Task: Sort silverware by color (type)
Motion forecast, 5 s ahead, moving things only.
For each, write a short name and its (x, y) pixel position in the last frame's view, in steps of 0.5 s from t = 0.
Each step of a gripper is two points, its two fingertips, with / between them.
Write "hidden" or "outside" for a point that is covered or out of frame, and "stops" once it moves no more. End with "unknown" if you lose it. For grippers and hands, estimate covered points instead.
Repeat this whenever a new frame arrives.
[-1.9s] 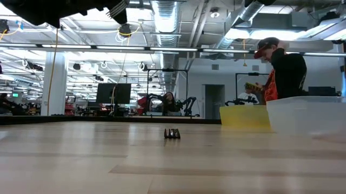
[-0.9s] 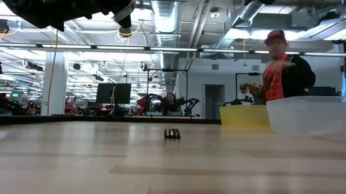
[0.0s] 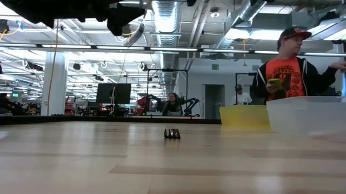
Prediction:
fork with pink handle: (141, 24) (203, 58) (253, 88) (255, 94) hidden hidden hidden hidden hidden hidden hidden
dark metal fork: (172, 134) (172, 134) (172, 134) (172, 134) (172, 134) (172, 134) (172, 134) (172, 134) (172, 134) (171, 131) (170, 114)
robot's left gripper: (146, 8)/outside (137, 17)/(134, 3) (137, 20)/(134, 5) (136, 25)/(133, 10) (137, 40)/(131, 26) (168, 60)/(168, 50) (183, 88)/(171, 93) (179, 106)/(162, 123) (185, 129)/(173, 146) (175, 139)/(173, 143) (172, 123)/(172, 123)
robot's right gripper: outside (198, 38)/(200, 37) (237, 72)/(239, 69) (244, 93)/(246, 88) (237, 84)/(241, 79) (236, 55)/(242, 53) (234, 50)/(239, 49) stops

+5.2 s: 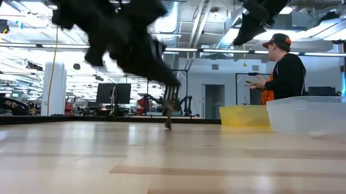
dark metal fork: (170, 105) (169, 40) (176, 26) (180, 26) (178, 28) hidden hidden hidden hidden hidden hidden
robot's left gripper: (176, 97)/(176, 97) outside outside outside outside outside outside outside stops
robot's right gripper: (235, 47)/(240, 47) (224, 10)/(224, 13) outside outside/(188, 5) outside outside outside outside outside outside outside

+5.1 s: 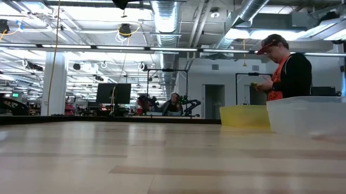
robot's left gripper: outside outside outside outside outside outside (82, 3)/outside (87, 22)/(77, 6) (87, 24)/(77, 8) (85, 14)/outside (86, 19)/(75, 1)
robot's right gripper: outside outside outside outside outside outside outside (264, 30)/(258, 38) (268, 17)/(260, 26) outside outside

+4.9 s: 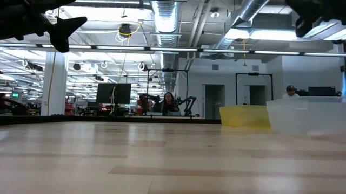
robot's left gripper: (86, 19)/(75, 1) (87, 24)/(76, 7) (87, 27)/(77, 11) (88, 33)/(78, 19) (89, 36)/(81, 22) (89, 37)/(81, 23) (89, 44)/(81, 32) stops
robot's right gripper: outside (283, 11)/(276, 20) (279, 28)/(272, 35) (280, 33)/(273, 39) (279, 39)/(272, 45) (279, 45)/(272, 50) stops

